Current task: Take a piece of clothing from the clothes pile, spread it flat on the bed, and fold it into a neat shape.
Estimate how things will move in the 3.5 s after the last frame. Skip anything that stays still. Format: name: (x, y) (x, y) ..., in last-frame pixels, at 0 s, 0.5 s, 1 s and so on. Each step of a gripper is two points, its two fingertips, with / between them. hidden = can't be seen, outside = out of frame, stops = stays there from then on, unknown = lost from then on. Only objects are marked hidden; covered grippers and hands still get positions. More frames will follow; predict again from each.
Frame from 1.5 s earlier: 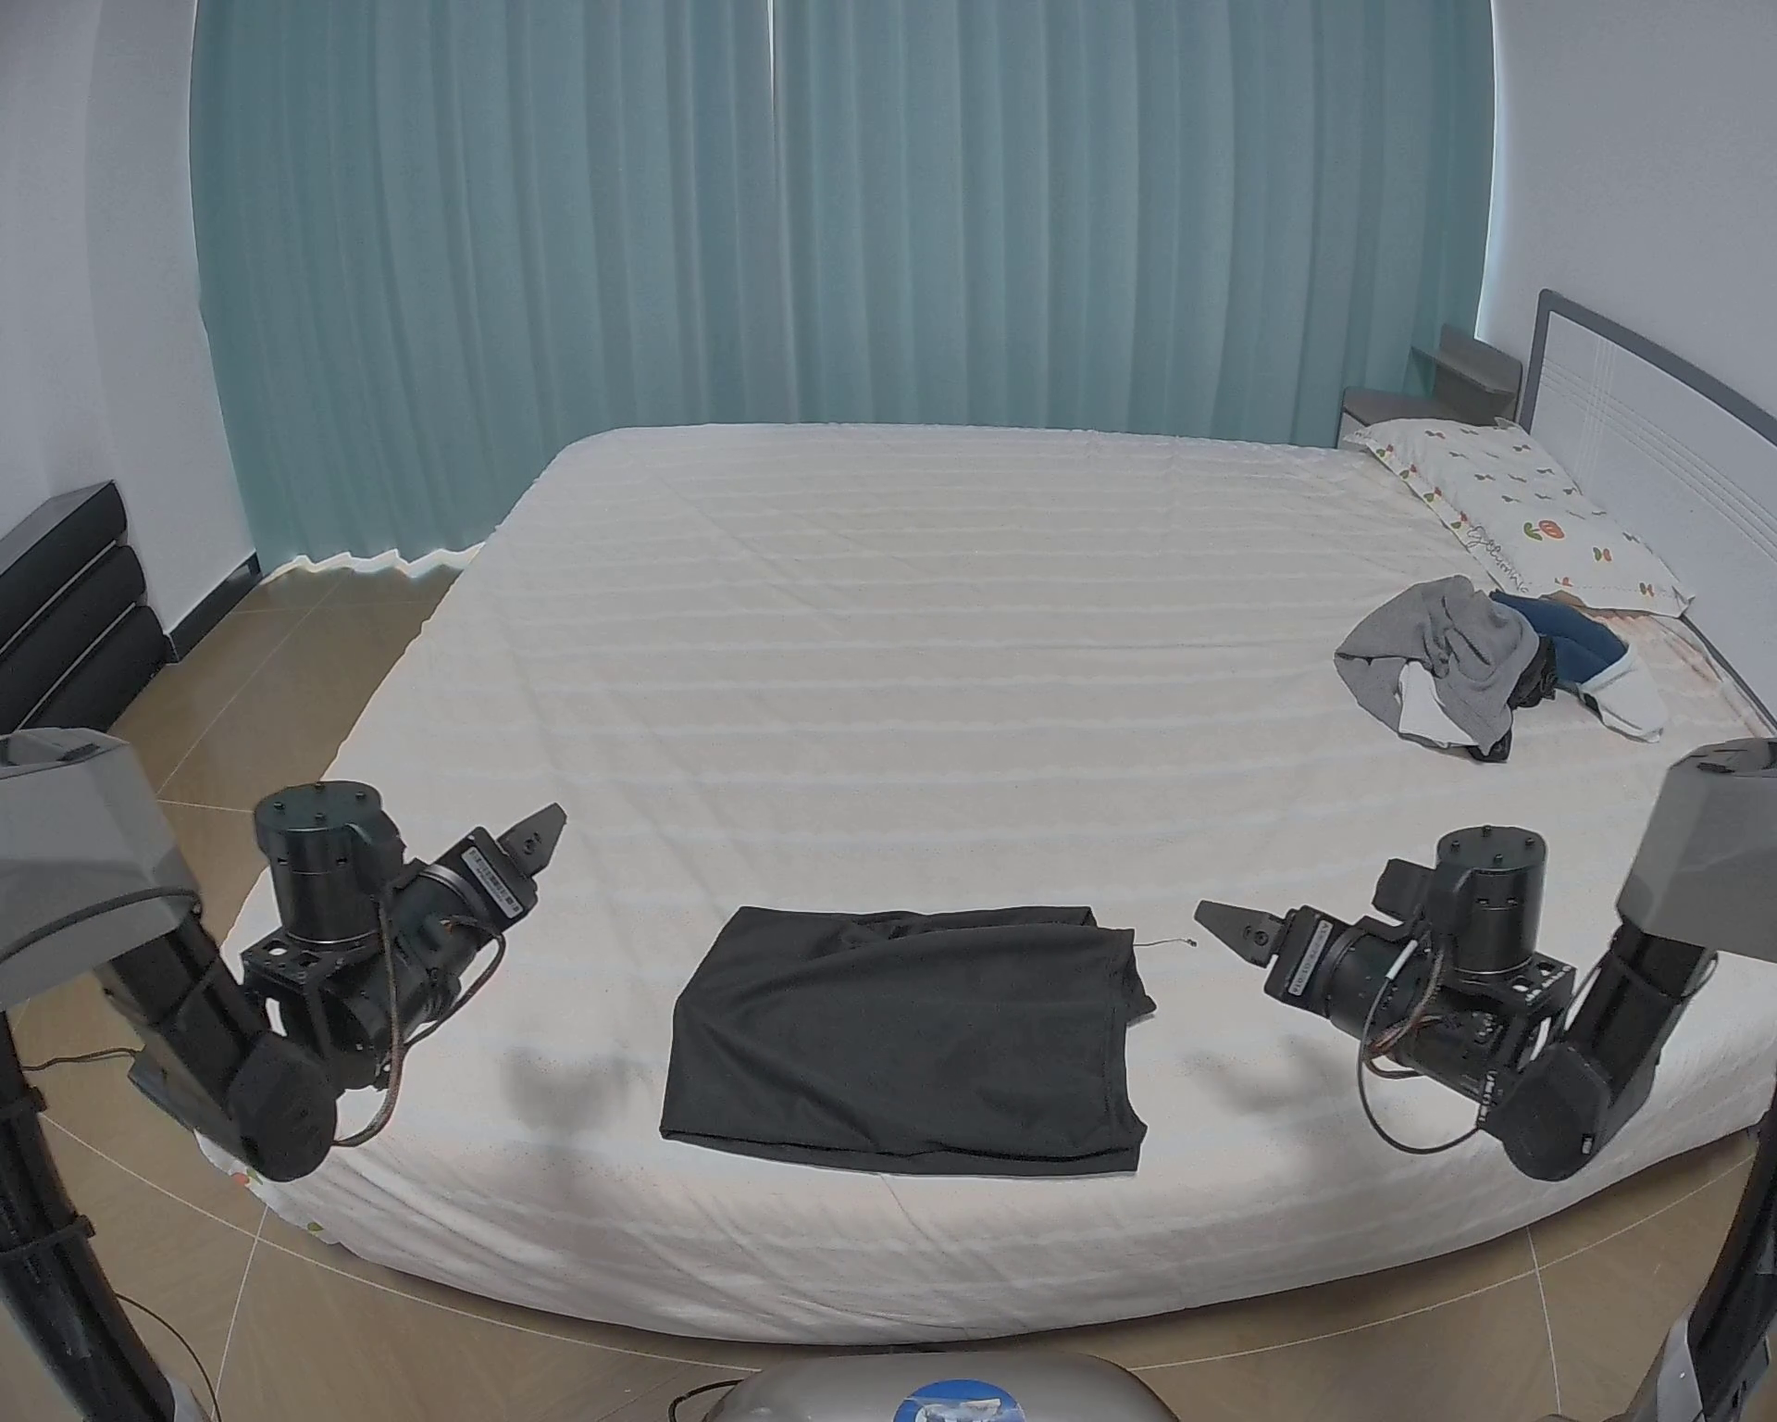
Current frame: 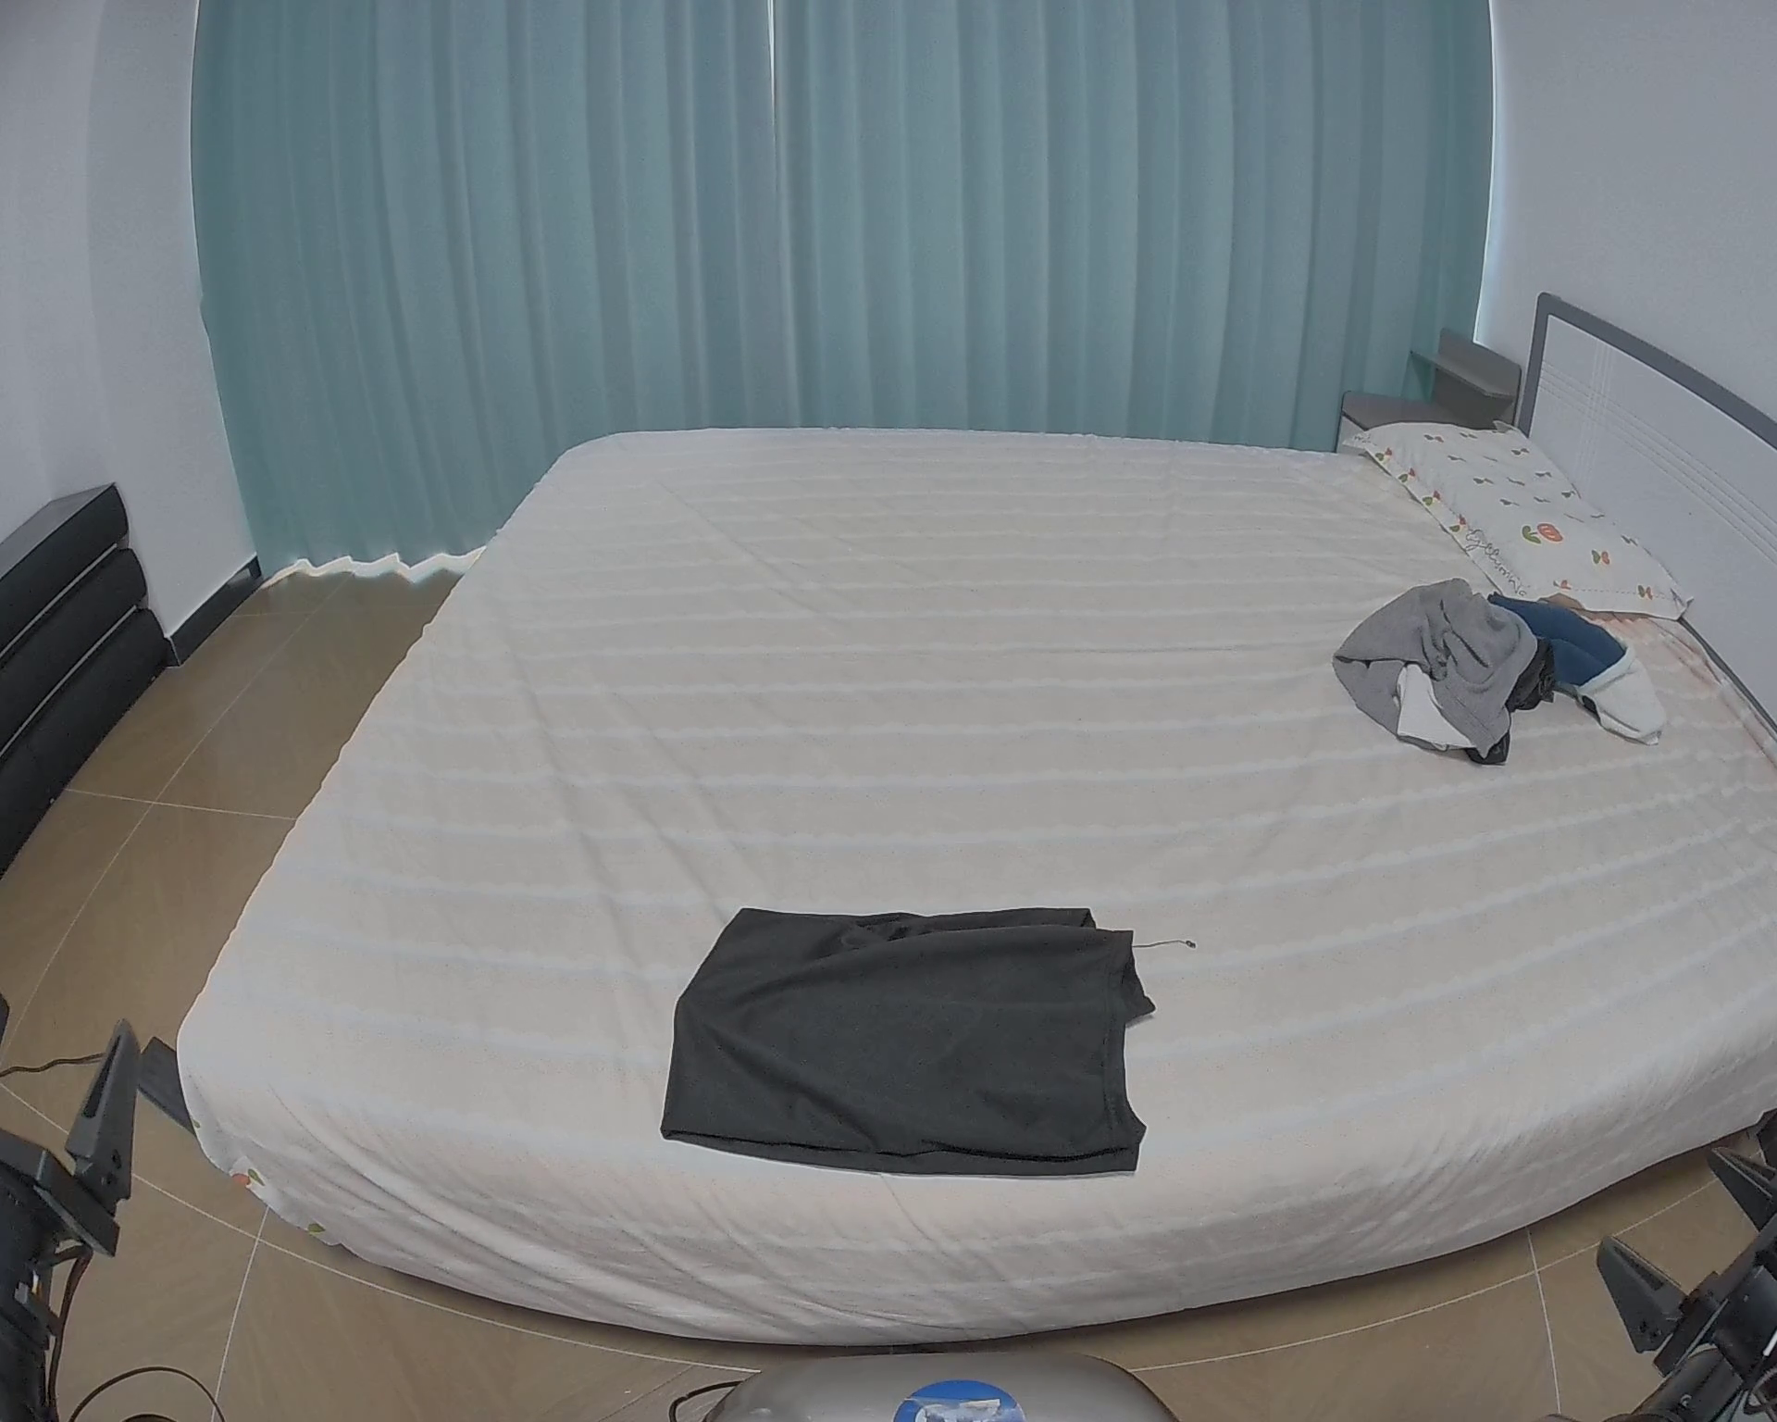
robot's left gripper: outside/(117, 1042) outside outside/(8, 1090) outside/(74, 1142) (82, 1165)/(224, 1265) (81, 1167)/(214, 1256) (93, 1188)/(222, 1263) (92, 1189)/(219, 1260)
robot's right gripper: (1625, 1226)/(1728, 1147) (1744, 1153)/outside (1743, 1165)/outside (1712, 1155)/outside (1677, 1190)/(1759, 1124) (1698, 1165)/(1775, 1117) (1667, 1197)/(1765, 1132) (1667, 1197)/(1764, 1132)

